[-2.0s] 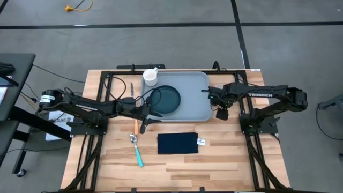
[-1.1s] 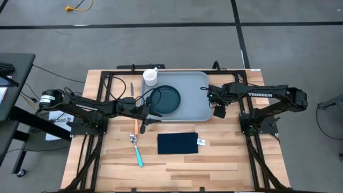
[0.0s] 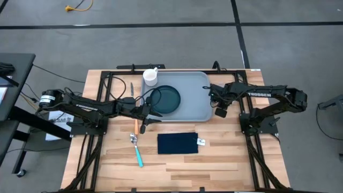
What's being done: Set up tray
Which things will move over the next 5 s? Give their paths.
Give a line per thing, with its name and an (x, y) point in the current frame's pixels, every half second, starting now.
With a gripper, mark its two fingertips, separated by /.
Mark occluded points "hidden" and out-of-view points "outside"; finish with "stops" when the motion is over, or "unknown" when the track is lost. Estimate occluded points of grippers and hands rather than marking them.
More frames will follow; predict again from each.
white bowl: (223, 95) (221, 86) (208, 82) (182, 85) (169, 90) (166, 93) (165, 95) stops
robot's left gripper: (163, 117)/(162, 121) (163, 116)/(162, 120) (156, 111)/(155, 116) (143, 109)/(143, 113) (141, 111)/(140, 115) stops
robot's right gripper: (221, 105)/(222, 103) (221, 99)/(221, 99) (205, 92)/(205, 92) (180, 96)/(180, 96) (172, 104)/(172, 104) (169, 106)/(169, 106) (169, 108)/(169, 108) (168, 109)/(168, 109) (168, 109)/(168, 108) (168, 108)/(168, 105) (177, 110)/(176, 104)

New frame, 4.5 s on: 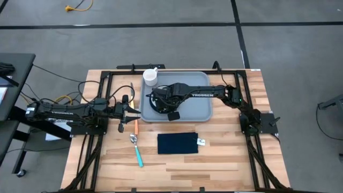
robot's right gripper: (168, 108)/(168, 105) (177, 110)/(176, 104) (186, 131)/(184, 125) (195, 141)/(193, 135) (198, 138)/(197, 132) (187, 135)/(187, 130) (186, 144)/(186, 139) (191, 149)/(191, 145) (196, 153)/(195, 149) (194, 156)/(193, 151) (193, 153)/(193, 152)

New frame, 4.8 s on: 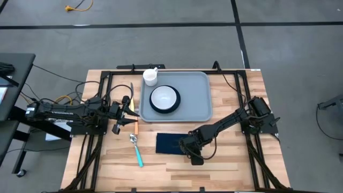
dark blue napkin: (176, 144) (183, 144) (189, 141) (193, 139) (202, 142) (211, 145) (207, 133) (202, 117) (200, 107) (196, 104) (192, 100)
robot's right gripper: (193, 155)/(192, 151) (200, 151)/(200, 151) (203, 144)/(203, 144) (206, 141)/(206, 141) (215, 148)/(215, 148) (229, 145)/(229, 145) (215, 125)/(215, 125) (211, 106)/(211, 106) (203, 91)/(203, 91) (198, 91)/(198, 91) (189, 84)/(189, 84)

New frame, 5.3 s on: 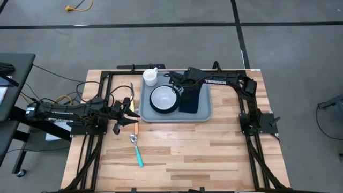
robot's left gripper: (140, 117)/(139, 121) (140, 117)/(139, 121) (140, 117)/(139, 121) (140, 117)/(139, 121) (140, 120)/(139, 124) (141, 127)/(139, 131) (144, 116)/(143, 119) (143, 112)/(144, 114) (147, 125)/(148, 127) (128, 116)/(132, 117) (132, 115)/(136, 116)
robot's right gripper: (189, 84)/(189, 84) (192, 85)/(193, 79) (194, 104)/(195, 97) (191, 110)/(191, 105) (192, 105)/(194, 101) (190, 121)/(189, 115) (187, 138)/(185, 132) (188, 143)/(186, 138) (188, 143)/(186, 138) (187, 139)/(185, 134) (184, 131)/(183, 126)

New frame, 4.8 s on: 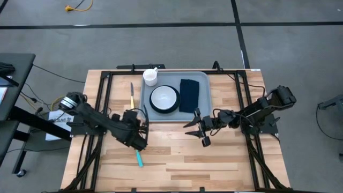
robot's left gripper: (131, 116)/(135, 118) (132, 118)/(135, 119) (134, 123)/(138, 123) (135, 125)/(138, 126) (135, 122)/(138, 124) stops

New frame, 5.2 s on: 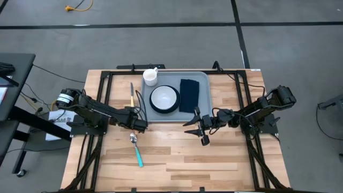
robot's left gripper: (126, 122)/(130, 123) (122, 124)/(126, 125) (123, 124)/(127, 125) (124, 123)/(128, 124) (124, 123)/(128, 125) (122, 124)/(126, 126) (121, 125)/(127, 127) (127, 124)/(132, 126) (134, 122)/(140, 124) (131, 121)/(136, 123) (135, 122)/(140, 123)

